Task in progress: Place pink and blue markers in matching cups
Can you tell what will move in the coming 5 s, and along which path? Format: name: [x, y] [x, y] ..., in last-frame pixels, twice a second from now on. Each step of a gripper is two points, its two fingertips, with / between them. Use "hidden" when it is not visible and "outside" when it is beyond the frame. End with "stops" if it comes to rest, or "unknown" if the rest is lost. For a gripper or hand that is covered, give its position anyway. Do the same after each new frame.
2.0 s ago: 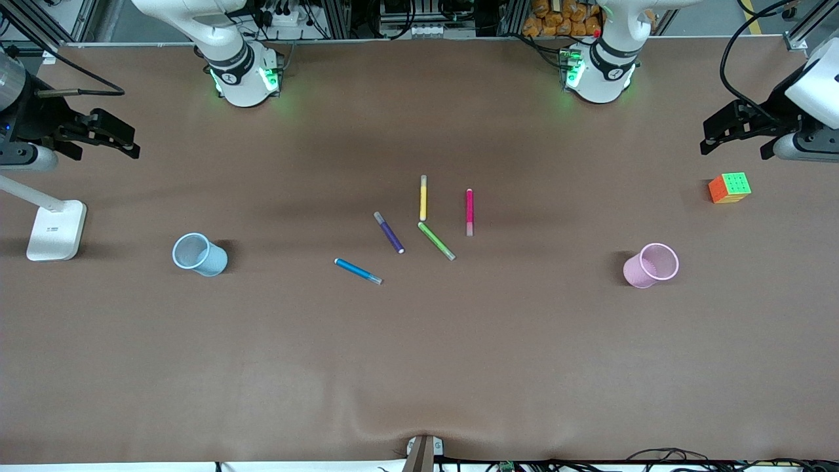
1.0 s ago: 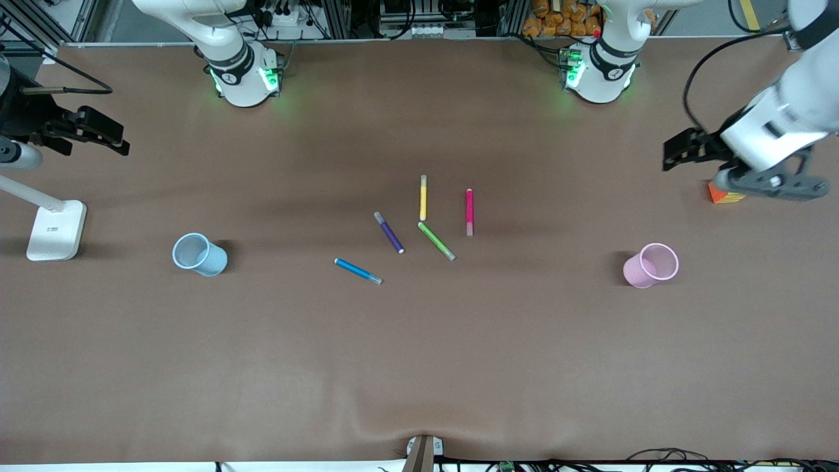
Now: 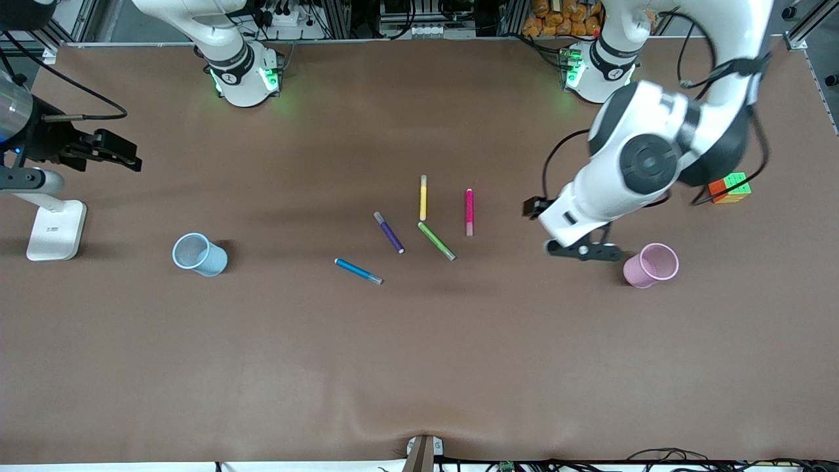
pink marker: [469, 212] [469, 212] [469, 212] [469, 212] [470, 213] [471, 215] [472, 216] [524, 233] [589, 240] hidden hidden
robot's left gripper: [533, 218]/[576, 221] [488, 224]/[526, 227] [455, 224]/[483, 225] [452, 225]/[476, 225] [461, 229]/[481, 229] [463, 229]/[480, 229] [469, 231]/[475, 231] [516, 250]/[523, 249] [596, 260]/[604, 259] [670, 258]/[678, 255] [679, 266]/[686, 261]
robot's right gripper: [87, 166]/[138, 166] [105, 181]/[154, 181] [123, 194]/[171, 192] [155, 222]/[199, 219] [138, 260]/[183, 237] [145, 278]/[183, 244] [185, 292]/[211, 252] [274, 300]/[290, 262] [321, 294]/[339, 261] [323, 294]/[350, 268] [345, 295]/[367, 269]

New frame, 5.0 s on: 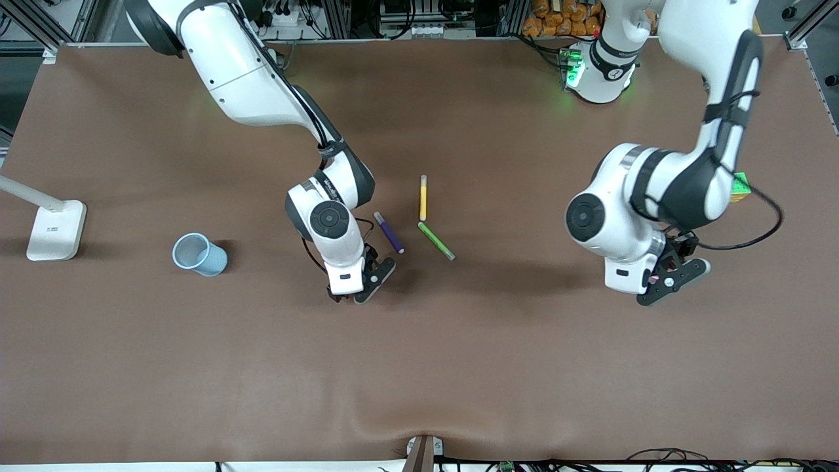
blue marker: hidden hidden hidden hidden hidden hidden [285, 319] [216, 315] [199, 286] [213, 285] [219, 284]
robot's left gripper: [678, 265]/[686, 260] [675, 279]/[680, 273] [672, 281]/[677, 275] [662, 290]/[683, 271] [643, 292]/[681, 269] [642, 291]/[683, 269] [643, 291]/[687, 272] [646, 292]/[692, 273] [659, 287]/[709, 271] [684, 283]/[735, 275] [686, 231]/[739, 226]
robot's right gripper: [345, 295]/[367, 269] [351, 295]/[372, 269] [357, 294]/[378, 268] [362, 291]/[377, 271] [367, 289]/[371, 284] [352, 307]/[357, 302] [298, 336]/[304, 330] [230, 325]/[236, 318] [214, 299]/[219, 292] [228, 295]/[233, 288] [232, 292]/[236, 285]

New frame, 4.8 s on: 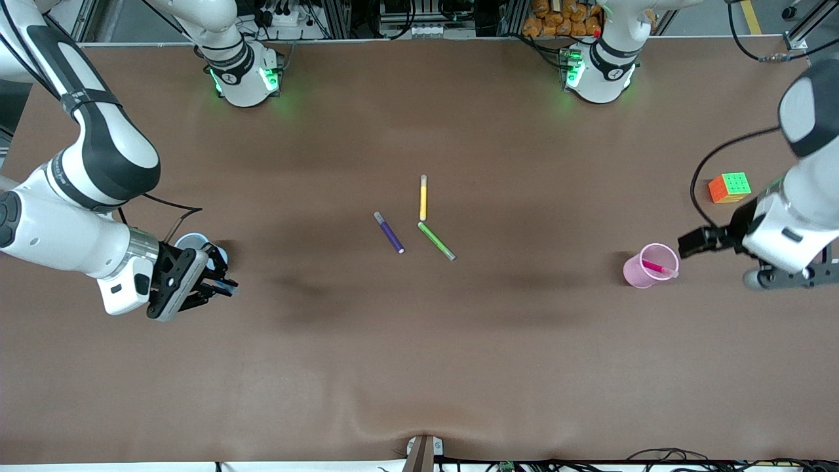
blue marker: [218, 285] [220, 283] [205, 278] [192, 272] [176, 268] [168, 264] [173, 254] [182, 246] [191, 247] [198, 254] [201, 256]
robot's left gripper: [686, 255]/[737, 249] [703, 177]/[759, 175] [709, 146]/[765, 146] [720, 131]/[776, 132] [721, 136]/[776, 137] [718, 138]/[773, 136] stops
robot's right gripper: [231, 293]/[235, 285] [233, 292]/[237, 285] [219, 289]/[224, 282] [209, 286]/[214, 279] [189, 284]/[194, 277] [174, 277]/[177, 269] [183, 258]/[185, 250] [191, 241]/[191, 233] [199, 242]/[199, 235] [182, 264]/[184, 231] [141, 267]/[152, 225]

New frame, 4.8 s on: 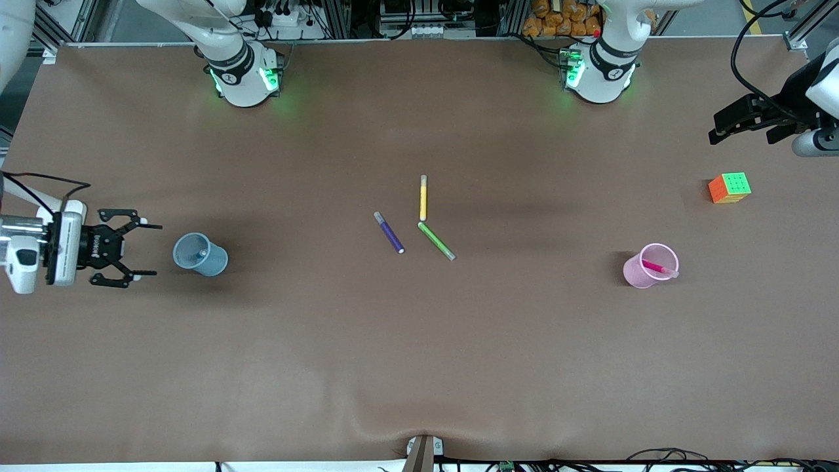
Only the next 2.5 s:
robot's right gripper: [157, 271]/[162, 229] [117, 258]/[140, 220] [79, 229]/[124, 210] [23, 198]/[74, 195] [24, 163]/[75, 167] [35, 161]/[85, 167]

